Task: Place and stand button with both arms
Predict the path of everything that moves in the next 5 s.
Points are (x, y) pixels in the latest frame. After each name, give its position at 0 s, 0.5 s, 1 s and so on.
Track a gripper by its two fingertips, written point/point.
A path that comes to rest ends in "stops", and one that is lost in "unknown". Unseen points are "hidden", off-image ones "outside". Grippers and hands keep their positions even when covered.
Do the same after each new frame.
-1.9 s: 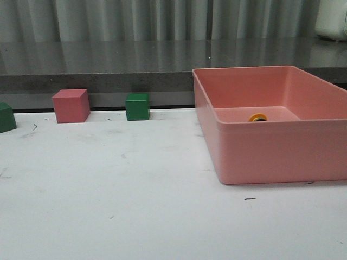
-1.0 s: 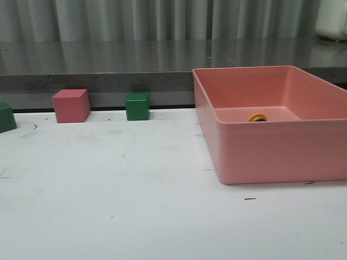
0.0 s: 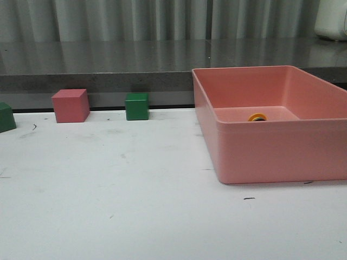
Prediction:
yellow-capped push button: (265, 132) (265, 132) (265, 132) (265, 132) (265, 132) (265, 132) (265, 132) (264, 131) (234, 125) (181, 116) (128, 107)
robot's right gripper: outside outside outside outside (300, 61)/(343, 65) (254, 108)/(292, 110) (246, 135)/(281, 137) (255, 140)/(275, 142) (258, 86)/(280, 88) (176, 34)/(201, 39) (91, 100)/(119, 103)

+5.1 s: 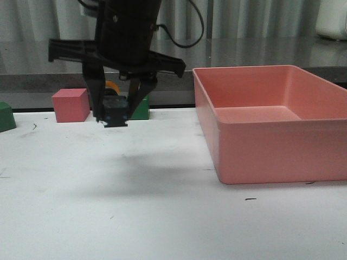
yellow-capped push button: (113, 105) (122, 138) (127, 152) stops
robot's right gripper: (101, 118)/(127, 120) (110, 147)/(134, 150) (114, 162)/(137, 164) (104, 153)/(142, 157) (97, 112)/(134, 118) (116, 103)/(116, 103) (151, 43)/(151, 43) outside outside outside outside

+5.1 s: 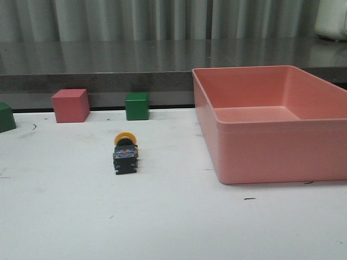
yellow-capped push button: (126, 153) (126, 153) (126, 153) (126, 153) (126, 153) (126, 153) (126, 151) (119, 133) (75, 90) (50, 54) (33, 66)
robot's left gripper: outside outside outside/(33, 48) (91, 95)/(127, 96) (99, 136)/(137, 135) (113, 155)/(148, 152) (117, 169)/(148, 166) (121, 148)/(141, 148) (63, 99)/(87, 103) (45, 67)/(68, 71) (33, 79)/(51, 80)

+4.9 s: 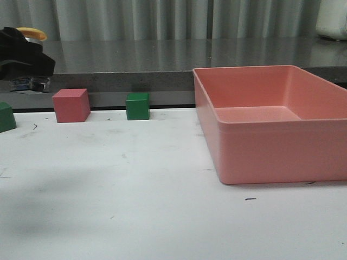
yellow-capped push button: (30, 61) (50, 101) (70, 140) (72, 152) stops
robot's left gripper: (32, 81)/(51, 81) (69, 121)/(84, 125) (86, 164)/(99, 169) (84, 162)/(100, 171) (80, 162)/(103, 174) (60, 78)/(87, 89) (29, 25)/(32, 26) outside stops

